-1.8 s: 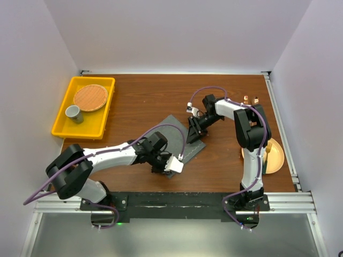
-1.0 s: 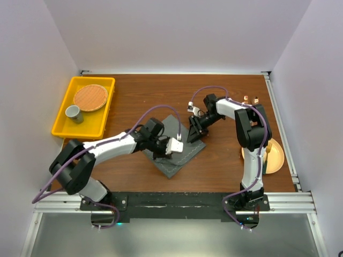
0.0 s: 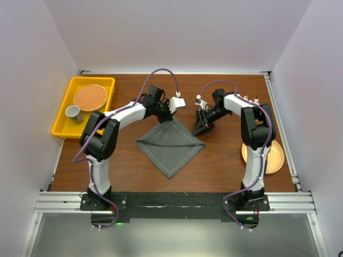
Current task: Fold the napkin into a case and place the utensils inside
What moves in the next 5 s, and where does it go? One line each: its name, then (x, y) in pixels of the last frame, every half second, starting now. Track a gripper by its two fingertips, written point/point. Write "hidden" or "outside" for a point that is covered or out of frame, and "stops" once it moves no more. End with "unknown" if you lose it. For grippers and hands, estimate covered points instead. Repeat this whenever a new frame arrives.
robot's left gripper: (172, 119)/(172, 119) (173, 119)/(173, 119) (173, 118)/(173, 118) (173, 118)/(173, 118) (172, 116)/(173, 118) (148, 95)/(156, 103) (158, 122)/(163, 125) (164, 131)/(170, 130) (156, 137)/(163, 134) (156, 134)/(162, 133) (157, 134)/(163, 135)
robot's right gripper: (193, 135)/(195, 135) (194, 138)/(196, 138) (194, 139)/(196, 139) (195, 139)/(196, 139) (195, 140)/(196, 140) (193, 134)/(199, 135) (189, 126)/(196, 125) (179, 136)/(186, 138) (181, 141)/(188, 143) (182, 140)/(189, 143) (180, 138)/(187, 141)

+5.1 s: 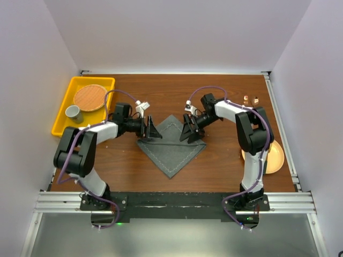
robot's left gripper: (155, 136)/(162, 137) (152, 140)/(157, 138) (151, 130)/(154, 131) (156, 136)/(158, 137) (156, 144)/(158, 143) (155, 142)/(156, 141) (153, 142)/(155, 141) (177, 141)/(182, 141) (178, 144)/(184, 142) (163, 135)/(166, 135) (152, 128)/(158, 130)
robot's right gripper: (180, 140)/(188, 142) (182, 142)/(188, 145) (184, 138)/(187, 139) (179, 127)/(182, 128) (179, 142)/(181, 143) (186, 145)/(189, 146) (188, 146)/(191, 148) (183, 136)/(190, 141) (187, 140)/(195, 148) (192, 140)/(197, 145) (187, 131)/(191, 132)

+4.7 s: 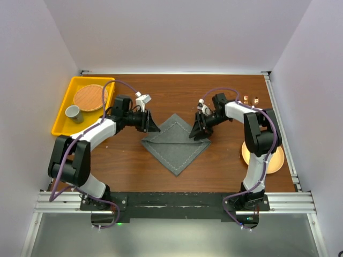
grey cloth napkin: (176, 144) (172, 150) (168, 155) (169, 156) (170, 156) (170, 156) (170, 155) stops
robot's left gripper: (157, 129)/(160, 130) (152, 120)/(159, 124) (160, 124)/(164, 127) (169, 130)/(172, 132) (172, 130)/(172, 130) (172, 129)/(172, 129) (172, 128)/(172, 129) (155, 126)/(157, 136) (156, 123)/(157, 136) (156, 131)/(155, 140) (153, 135)/(152, 137)
robot's right gripper: (189, 137)/(194, 139) (189, 136)/(193, 137) (180, 156)/(186, 157) (185, 127)/(192, 126) (183, 128)/(190, 126) (181, 130)/(186, 129) (180, 137)/(182, 137) (180, 136)/(181, 136) stops

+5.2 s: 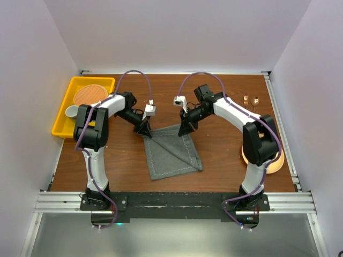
grey cloth napkin: (171, 153) (173, 131) (175, 81) (171, 113) (172, 127) (171, 131) (170, 134) (168, 137) stops
robot's left gripper: (152, 136)/(152, 136) (154, 113)/(154, 113) (152, 76)/(152, 76) (151, 123)/(151, 123) (151, 141)/(151, 141) (146, 144)/(145, 155) (150, 135)/(151, 138) (147, 146)/(147, 146) (141, 142)/(141, 147) (139, 148)/(139, 153) (139, 147)/(138, 150)
robot's right gripper: (179, 135)/(179, 134) (181, 115)/(181, 115) (185, 82)/(185, 82) (182, 128)/(182, 128) (182, 147)/(181, 147) (191, 160)/(181, 148) (192, 127)/(197, 120) (192, 125)/(199, 124) (189, 127)/(193, 127) (179, 140)/(182, 139) (181, 144)/(183, 144)

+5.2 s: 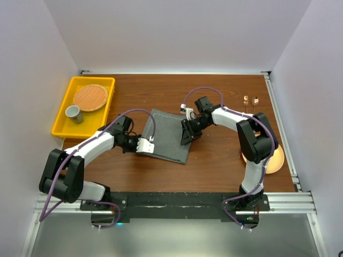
robot's left gripper: (138, 147)/(138, 150) (138, 146)/(138, 146) (138, 146)/(138, 146) (135, 152)/(134, 158) (148, 139)/(150, 145) (145, 137)/(149, 142) (137, 109)/(148, 117) (155, 133)/(162, 132) (160, 147)/(165, 140) (157, 153)/(163, 146) (154, 150)/(160, 145)
robot's right gripper: (181, 145)/(184, 144) (180, 145)/(184, 144) (180, 144)/(184, 143) (180, 145)/(184, 144) (170, 147)/(175, 147) (173, 155)/(177, 156) (173, 131)/(180, 127) (169, 137)/(177, 140) (165, 142)/(173, 149) (169, 145)/(176, 152) (172, 141)/(179, 148)

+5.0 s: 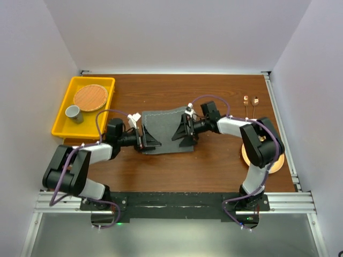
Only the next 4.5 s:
robot's left gripper: (155, 148)/(161, 144) (156, 144)/(163, 139) (155, 136)/(162, 134) (156, 122)/(164, 122) (154, 126)/(163, 126) (145, 98)/(155, 105) (154, 112)/(162, 112) (153, 117)/(160, 113) (146, 99)/(153, 101) (141, 104)/(148, 107)
robot's right gripper: (172, 139)/(179, 145) (172, 136)/(178, 143) (172, 124)/(177, 130) (174, 118)/(178, 123) (178, 119)/(180, 122) (186, 98)/(187, 99) (178, 110)/(179, 111) (181, 116)/(182, 117) (184, 98)/(189, 100) (188, 112)/(195, 112)

